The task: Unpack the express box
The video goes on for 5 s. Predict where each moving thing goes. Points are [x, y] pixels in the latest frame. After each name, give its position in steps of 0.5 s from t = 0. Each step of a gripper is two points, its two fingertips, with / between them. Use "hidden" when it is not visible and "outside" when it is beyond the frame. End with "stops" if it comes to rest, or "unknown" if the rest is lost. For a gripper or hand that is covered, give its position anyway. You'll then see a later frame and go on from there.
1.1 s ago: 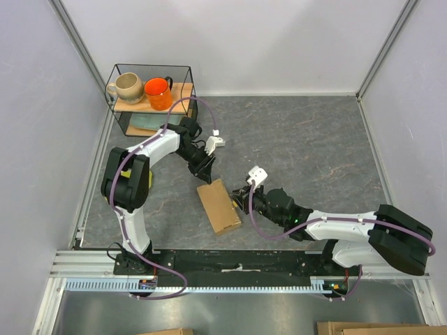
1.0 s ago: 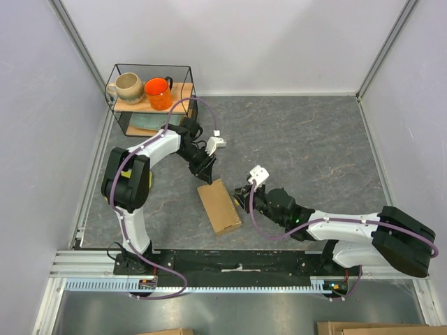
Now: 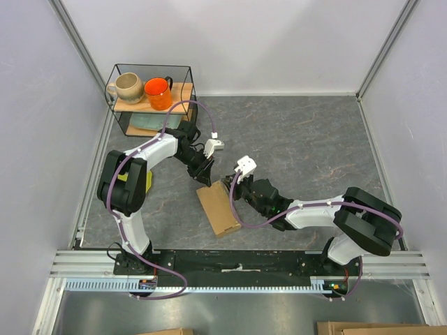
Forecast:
robot's left gripper: [209, 183]/[211, 185] [209, 183]/[211, 185] [209, 183]/[210, 185] [209, 183]/[210, 185] [209, 184]/[209, 185] [211, 187]/[211, 187] [210, 188]/[210, 188] [211, 188]/[211, 188] [211, 189]/[211, 189] [204, 187]/[204, 187] [196, 197]/[196, 197]
robot's right gripper: [223, 178]/[225, 177] [222, 178]/[224, 176] [222, 178]/[224, 177] [220, 179]/[222, 177] [220, 181]/[222, 180] [221, 187]/[223, 186] [220, 189]/[222, 188] [222, 189]/[225, 188] [222, 191]/[224, 190] [218, 187]/[220, 186] [225, 187]/[228, 186]

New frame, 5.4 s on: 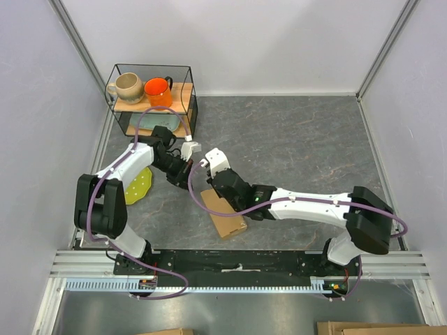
robot's left gripper: [193, 191]/[193, 191] [199, 174]/[202, 176] [210, 177]/[212, 179] [210, 182]/[213, 184] [210, 186]/[213, 188] stops
robot's right gripper: [216, 176]/[218, 174] [233, 181]/[235, 180] [236, 183]/[238, 182] [232, 184]/[234, 183] [229, 185]/[231, 184] stops

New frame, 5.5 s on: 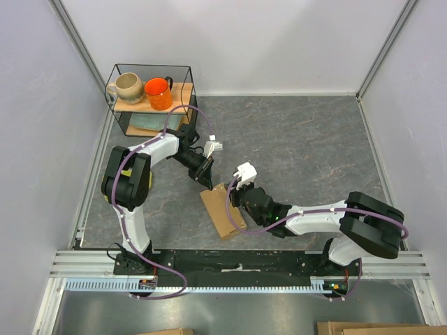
brown cardboard box: [223, 211] [223, 211] [223, 211] [222, 213] [221, 215] [221, 217] [221, 220] [222, 213] [221, 207] stops
robot's left gripper: [212, 188]/[212, 189] [211, 188]/[212, 189] [211, 188]/[212, 189] [211, 189]/[212, 190] [212, 190]/[212, 191] [212, 191]/[212, 191] [214, 196]/[214, 196] [206, 185]/[206, 185] [203, 175]/[208, 179] [199, 176]/[208, 180] [201, 179]/[209, 185]
robot's right gripper: [226, 186]/[228, 184] [226, 186]/[228, 185] [224, 187]/[226, 187] [229, 188]/[231, 187] [229, 191]/[231, 190] [232, 191]/[235, 191] [234, 198]/[236, 198] [246, 198]/[248, 197] [239, 176]/[241, 176] [241, 182]/[244, 181] [229, 179]/[231, 178]

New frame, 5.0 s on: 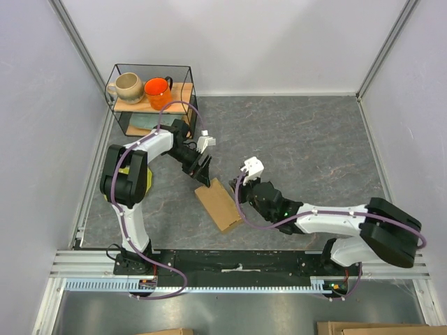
brown cardboard box: [219, 205] [220, 204] [220, 205] [219, 207] [217, 213] [215, 217] [218, 214] [219, 208] [220, 202] stops
robot's left gripper: [201, 180]/[209, 186] [204, 179]/[209, 184] [205, 180]/[209, 184] [210, 184]/[210, 185] [212, 187]/[212, 187] [213, 190]/[213, 190] [213, 190]/[213, 190] [211, 186]/[211, 186] [202, 165]/[209, 171] [206, 169]/[218, 178] [208, 171]/[219, 179]
robot's right gripper: [231, 180]/[233, 179] [220, 172]/[222, 171] [219, 172]/[221, 171] [220, 176]/[222, 175] [220, 182]/[223, 181] [224, 188]/[226, 187] [230, 201]/[232, 200] [235, 198]/[237, 197] [240, 190]/[243, 189] [238, 180]/[240, 179] [228, 180]/[230, 179]

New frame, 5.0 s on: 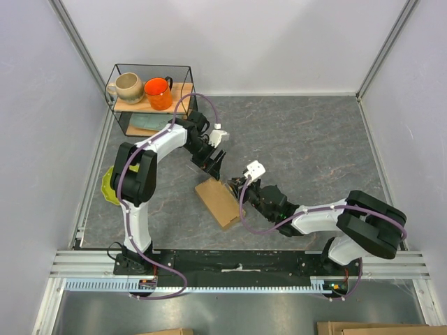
brown cardboard box: [219, 202] [219, 202] [219, 202] [219, 202] [219, 202] [219, 202] [219, 202] [220, 204] [222, 206] [224, 211] [226, 216]
robot's left gripper: [208, 171]/[219, 179] [212, 175]/[219, 180] [213, 175]/[219, 180] [213, 175]/[219, 180] [213, 175]/[219, 180] [213, 175]/[219, 180] [213, 175]/[219, 180] [213, 175]/[218, 180] [214, 178]/[220, 183] [219, 185]/[221, 187] [219, 187]/[221, 188]
robot's right gripper: [229, 180]/[231, 179] [227, 180]/[228, 178] [225, 178]/[227, 176] [224, 177]/[226, 176] [224, 177]/[226, 176] [224, 177]/[226, 176] [224, 177]/[226, 176] [218, 180]/[220, 178] [221, 183]/[223, 181] [227, 189]/[229, 187] [231, 194]/[233, 192]

